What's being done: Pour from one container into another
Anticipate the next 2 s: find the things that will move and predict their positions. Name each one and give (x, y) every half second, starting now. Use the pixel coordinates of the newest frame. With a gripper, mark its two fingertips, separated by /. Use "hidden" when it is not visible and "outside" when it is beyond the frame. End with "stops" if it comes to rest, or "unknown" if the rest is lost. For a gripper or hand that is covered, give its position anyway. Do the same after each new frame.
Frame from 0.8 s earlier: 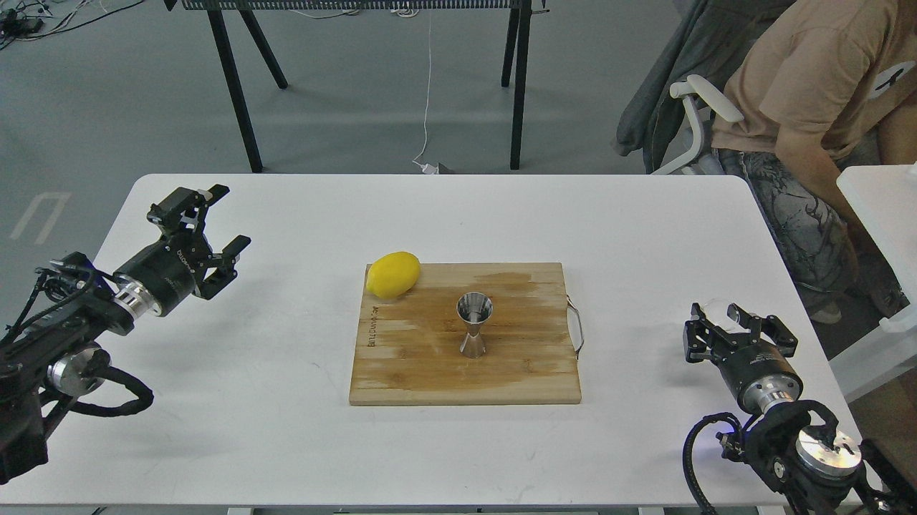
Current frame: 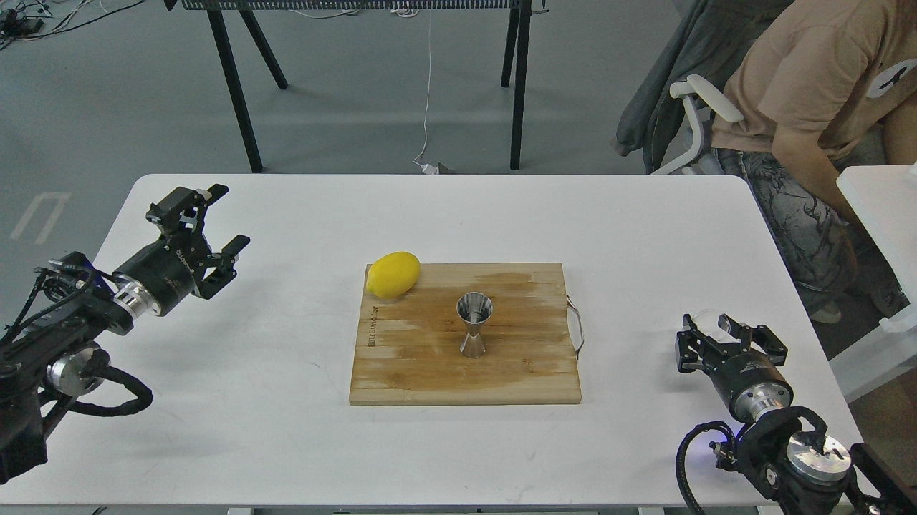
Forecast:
robot's left gripper: (223, 190)/(243, 236) (222, 189)/(242, 235) (223, 191)/(242, 237) (219, 188)/(239, 234) (192, 192)/(221, 238)
robot's right gripper: (723, 312)/(692, 313) (725, 315)/(682, 318) (733, 310)/(675, 314) (792, 243)/(719, 263) (836, 169)/(758, 194)

